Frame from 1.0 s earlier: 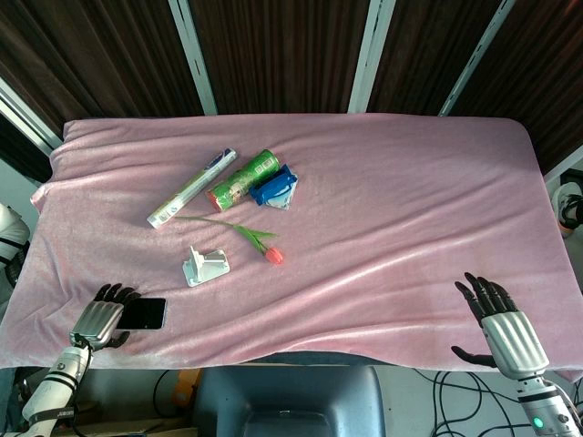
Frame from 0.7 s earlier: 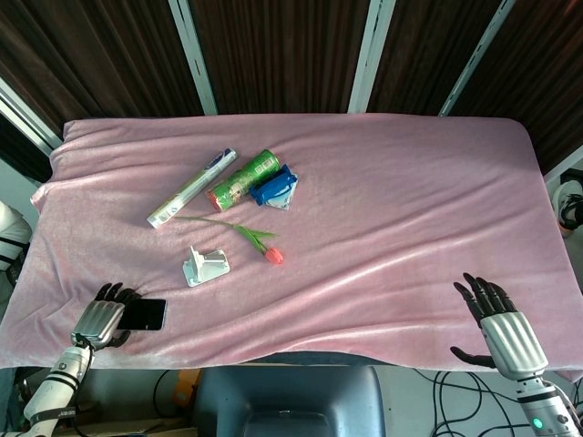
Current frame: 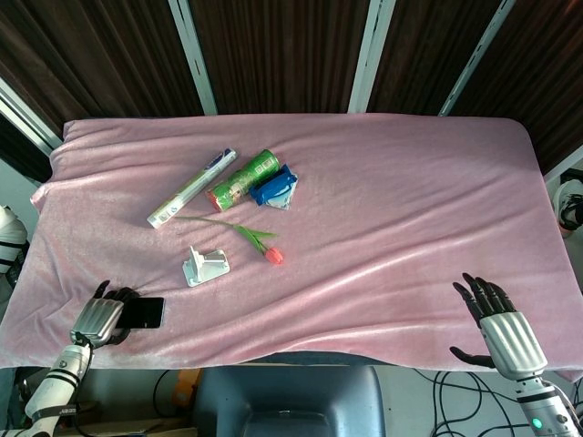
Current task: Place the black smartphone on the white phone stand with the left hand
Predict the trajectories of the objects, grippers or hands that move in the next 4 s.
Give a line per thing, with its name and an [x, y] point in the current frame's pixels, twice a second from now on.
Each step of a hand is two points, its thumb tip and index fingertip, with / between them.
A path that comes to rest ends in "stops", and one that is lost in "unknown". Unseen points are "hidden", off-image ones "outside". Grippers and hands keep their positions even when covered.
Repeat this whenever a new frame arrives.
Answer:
black smartphone: [135, 313] [122, 301] [126, 281] [147, 256] [161, 244] [184, 247] [193, 250] [195, 254] [197, 256]
left robot hand: [128, 330]/[138, 296] [118, 319]/[124, 284] [129, 300]/[132, 262] [155, 279]/[147, 243] [171, 266]/[160, 233] [192, 268]/[183, 236] [198, 269]/[192, 238] [201, 272]/[196, 241] [203, 274]/[198, 244]

